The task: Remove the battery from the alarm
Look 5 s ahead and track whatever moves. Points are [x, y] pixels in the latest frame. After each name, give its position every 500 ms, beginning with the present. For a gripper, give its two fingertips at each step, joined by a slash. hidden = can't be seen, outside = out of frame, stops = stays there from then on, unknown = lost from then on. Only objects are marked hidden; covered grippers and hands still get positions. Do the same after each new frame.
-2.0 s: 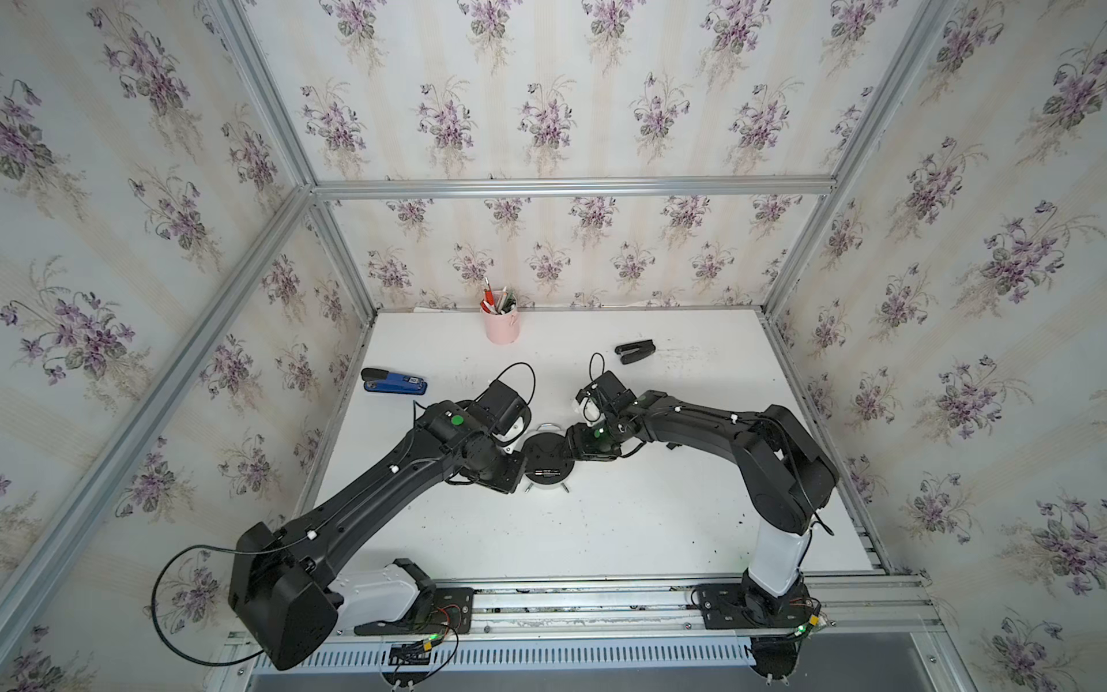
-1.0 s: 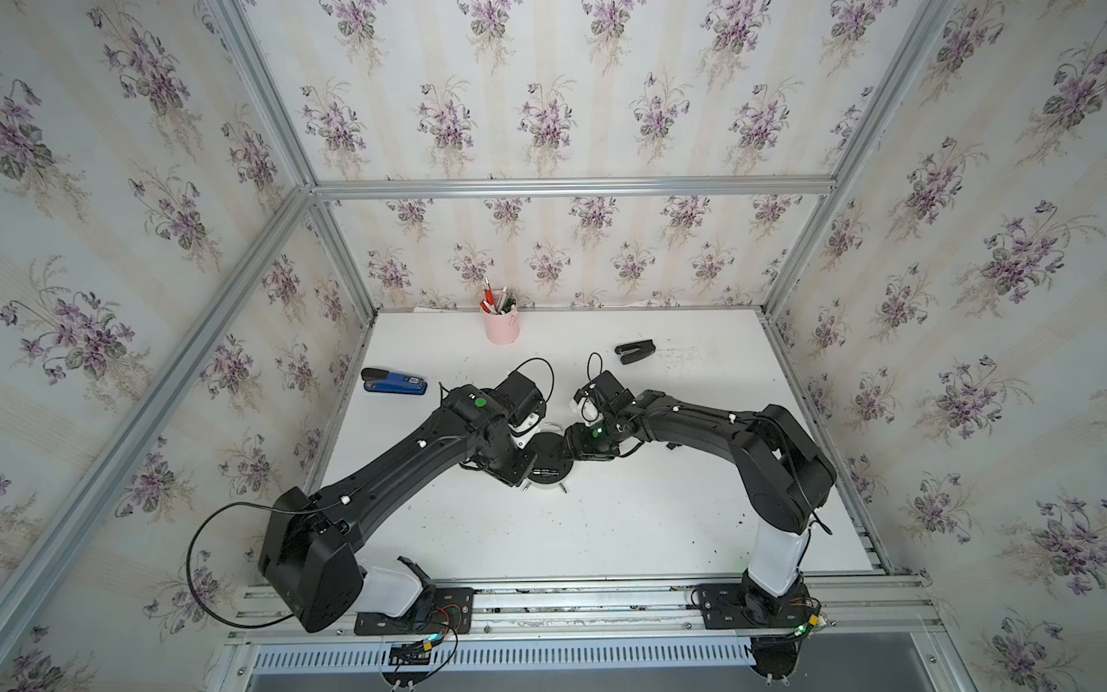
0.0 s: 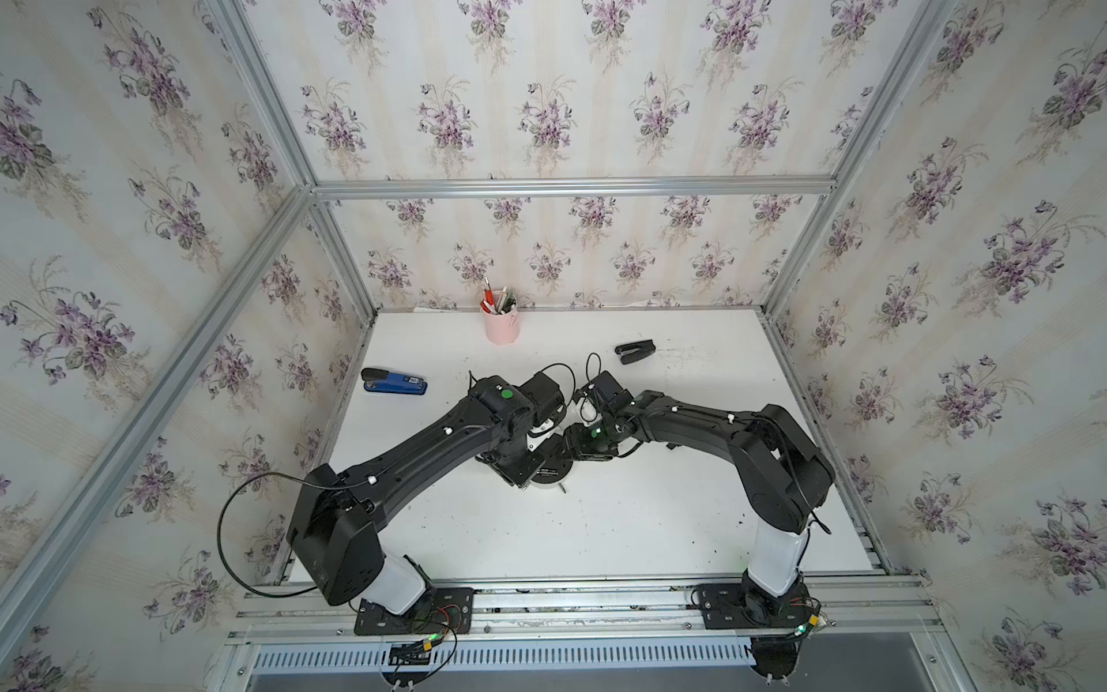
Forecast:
robot's left gripper: [511, 472]/[518, 479] [510, 474]/[517, 481] [500, 496]/[507, 501] [509, 510]/[517, 513] [516, 512]/[525, 514] [543, 487]/[550, 490] [518, 488]/[526, 490] [510, 499]/[519, 501] [518, 501]/[527, 504] [518, 505]/[527, 507] [524, 510]/[532, 511]

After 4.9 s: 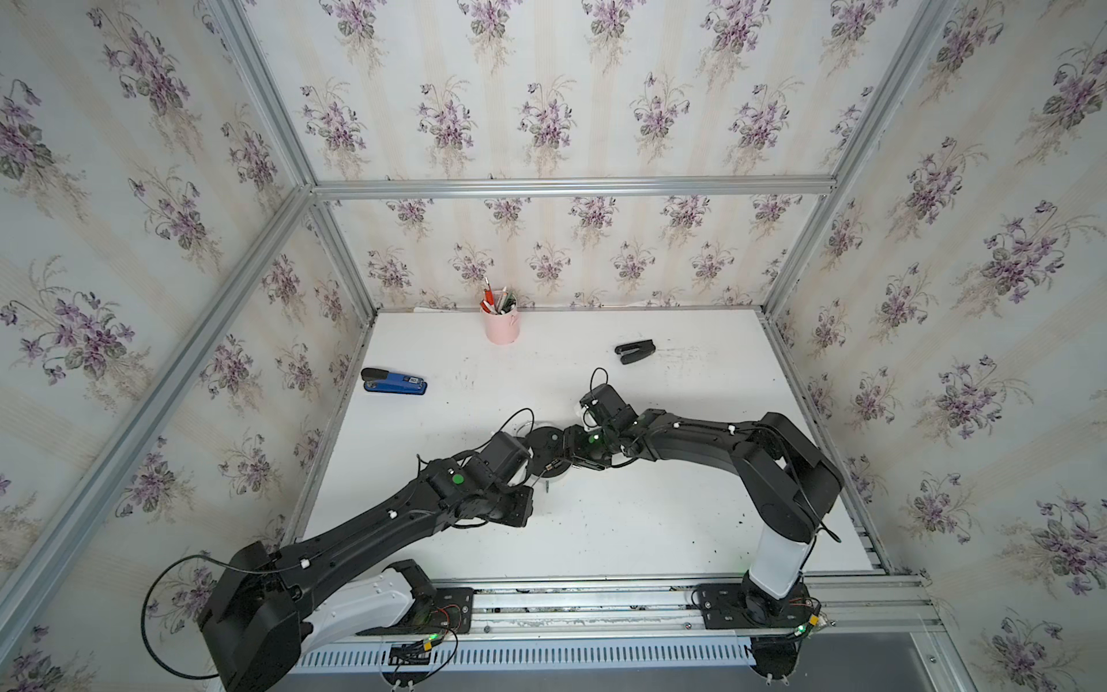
orange-handled screwdriver: hidden [528, 484] [525, 480] [526, 475] [528, 469] hidden hidden hidden hidden hidden [498, 467]
black and gold battery: [555, 460] [550, 457] [544, 455] [542, 458] [541, 462] [502, 499] [470, 529] hidden [470, 529] stops
robot's left gripper: [523, 510]/[531, 511] [524, 507]/[532, 508] [523, 503]/[531, 503] [535, 489]/[543, 490] [521, 480]/[528, 480] [460, 509]/[469, 504] [440, 544]/[449, 538] [454, 551]/[462, 544] [464, 486]/[473, 482] [485, 473]/[493, 471] [476, 474]/[504, 470]
robot's right gripper: [552, 456]/[570, 462] [548, 453]/[566, 460] [544, 452]/[562, 459] [539, 458]/[558, 466] [544, 445]/[565, 455] [556, 432]/[578, 441] [560, 444]/[581, 452] [558, 442]/[579, 449] [561, 446]/[582, 451] [570, 444]/[592, 450] [571, 446]/[593, 453]

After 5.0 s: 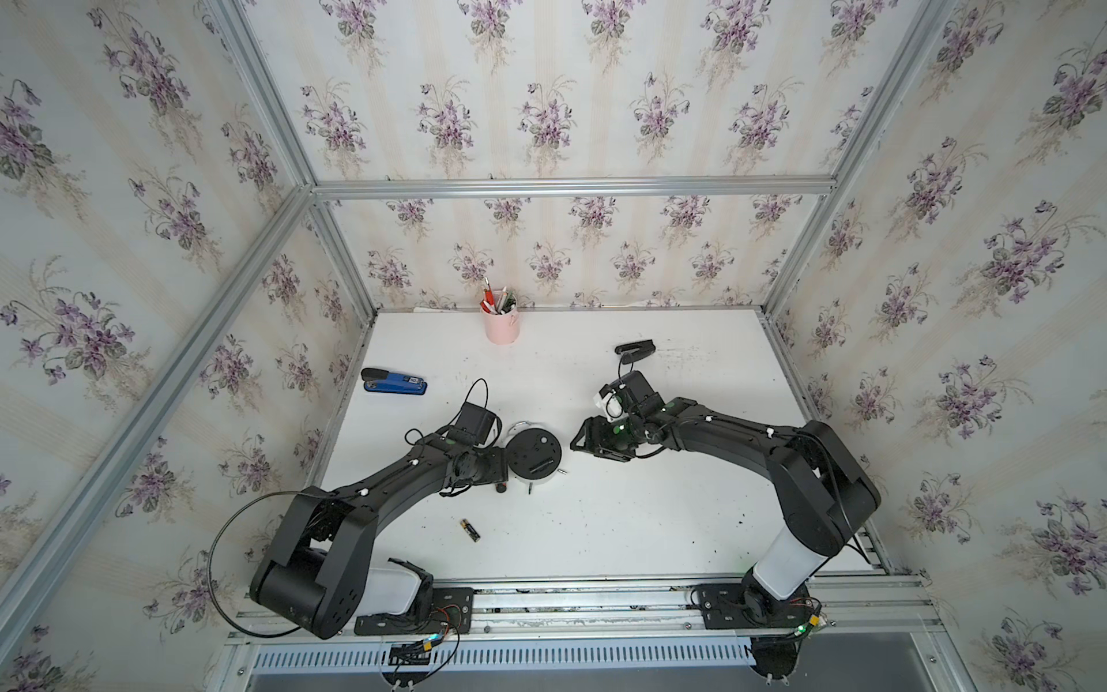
round alarm clock with black back: [533, 452] [533, 452] [533, 452] [540, 449] [556, 446] [566, 446] stops
black and gold battery: [470, 529] [470, 529] [470, 529] [470, 529] [470, 529] [470, 529] hidden hidden hidden hidden [640, 441]
robot's left gripper: [476, 474]/[504, 470] [438, 452]/[481, 435] [490, 436]/[491, 436] [511, 450]/[512, 450] [537, 440]/[537, 440] [413, 401]/[456, 378] [358, 372]/[408, 345] [365, 390]/[414, 363] [366, 390]/[416, 364] [373, 385]/[421, 360] [464, 437]/[504, 420]
robot's right gripper: [571, 446]/[593, 453] [574, 440]/[596, 446] [584, 426]/[605, 432] [586, 433]/[607, 440] [596, 440]/[619, 447] [524, 473]/[545, 460] [460, 532]/[481, 512] [462, 540]/[482, 520] [466, 537]/[475, 527] [524, 487]/[529, 484] [637, 432]/[642, 432]

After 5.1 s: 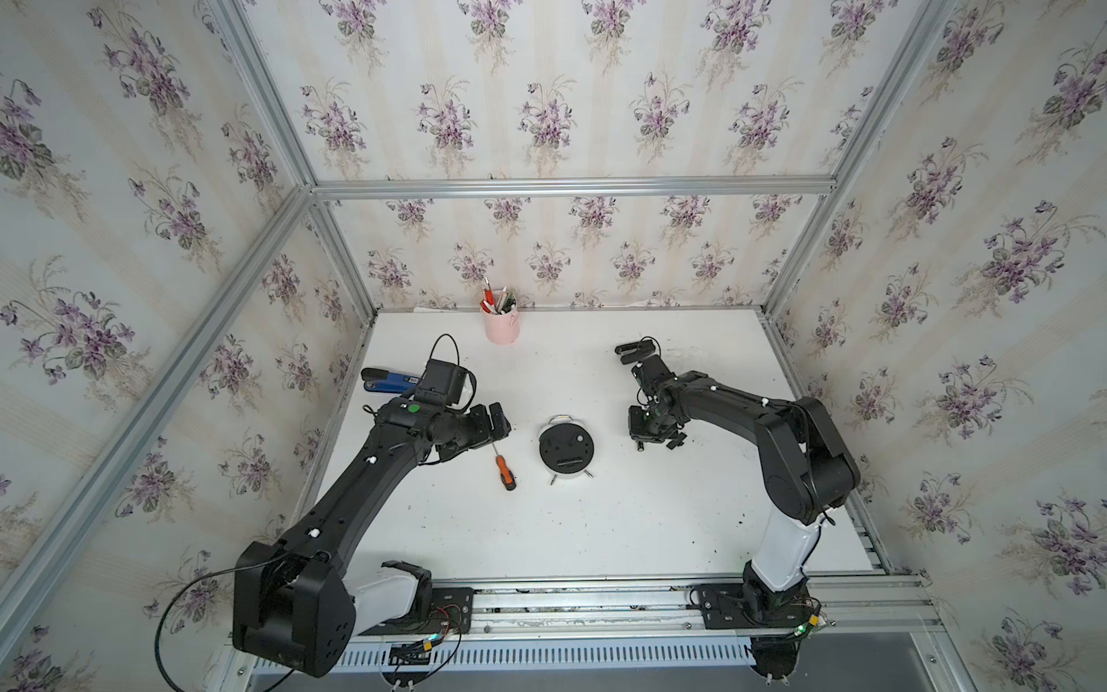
small black battery cover: [676, 441] [676, 441] [676, 441] [676, 441] [676, 441] [676, 441] [675, 440] [673, 436] [677, 439] [667, 434] [653, 428]
robot's left gripper: [469, 444]/[509, 428] [478, 448]/[517, 433] [487, 454]/[524, 443] [502, 445]/[536, 436] [515, 417]/[552, 412] [519, 413]/[556, 408] [518, 413]/[554, 409] [518, 414]/[554, 410] [517, 412]/[553, 408] [521, 411]/[555, 405] [525, 430]/[552, 426]
robot's right gripper: [636, 437]/[641, 438] [630, 436]/[647, 437] [612, 414]/[629, 415] [586, 429]/[604, 429] [676, 444]/[692, 454] [674, 444]/[684, 453] [674, 440]/[680, 445] [677, 439]/[678, 441] [680, 443]/[681, 443] [673, 437]/[673, 437] [656, 435]/[657, 436]

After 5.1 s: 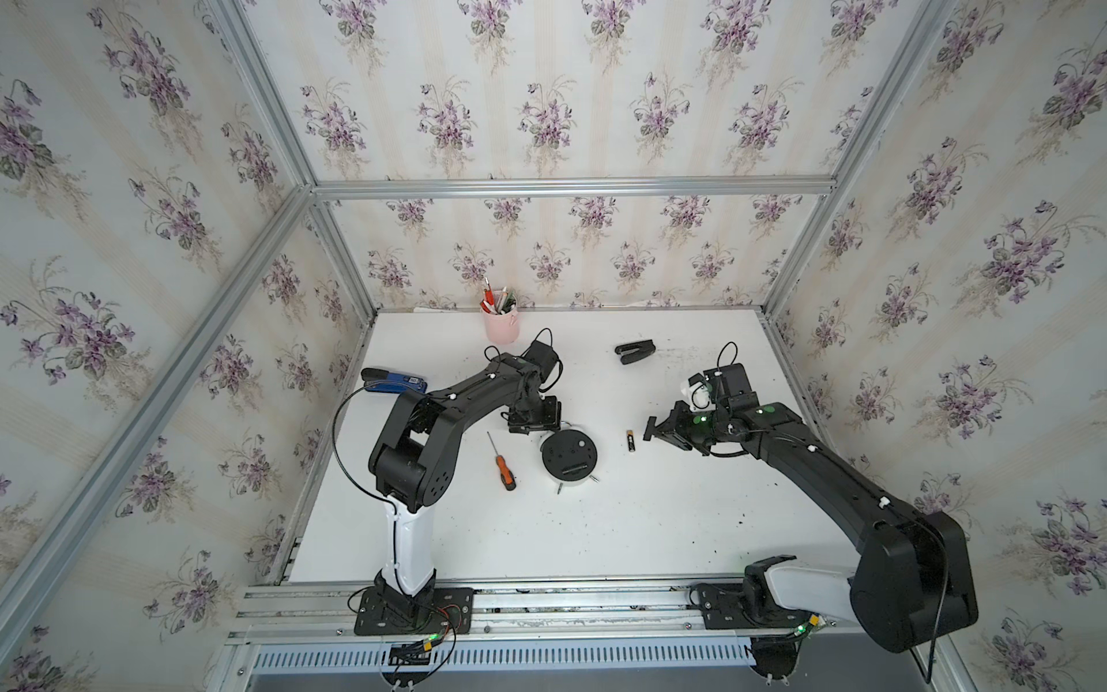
round alarm clock with black back: [567, 455] [573, 479] [576, 486] [578, 486] hidden hidden hidden hidden [585, 446] [587, 447] [598, 455]
small black battery cover: [650, 427] [617, 438] [621, 476] [619, 483] [642, 453] [657, 430] [662, 427] [661, 433] [636, 441] [616, 446] [622, 449]
robot's left gripper: [529, 431]/[556, 430] [516, 466]/[544, 466] [523, 480]/[550, 477] [549, 494]/[574, 489] [557, 514]/[600, 526] [555, 521]/[589, 536] [553, 495]/[586, 510] [571, 476]/[610, 487] [520, 433]/[542, 430] [535, 430]/[548, 428] [549, 445]/[561, 444]
robot's right gripper: [654, 431]/[655, 432] [622, 440]/[623, 441] [626, 478]/[627, 479] [624, 489]/[625, 489] [638, 461]/[639, 462] [664, 431]/[665, 431] [667, 429]/[668, 430] [667, 435]/[667, 436] [633, 444]/[633, 445] [612, 450]/[613, 450] [618, 451]/[618, 451]

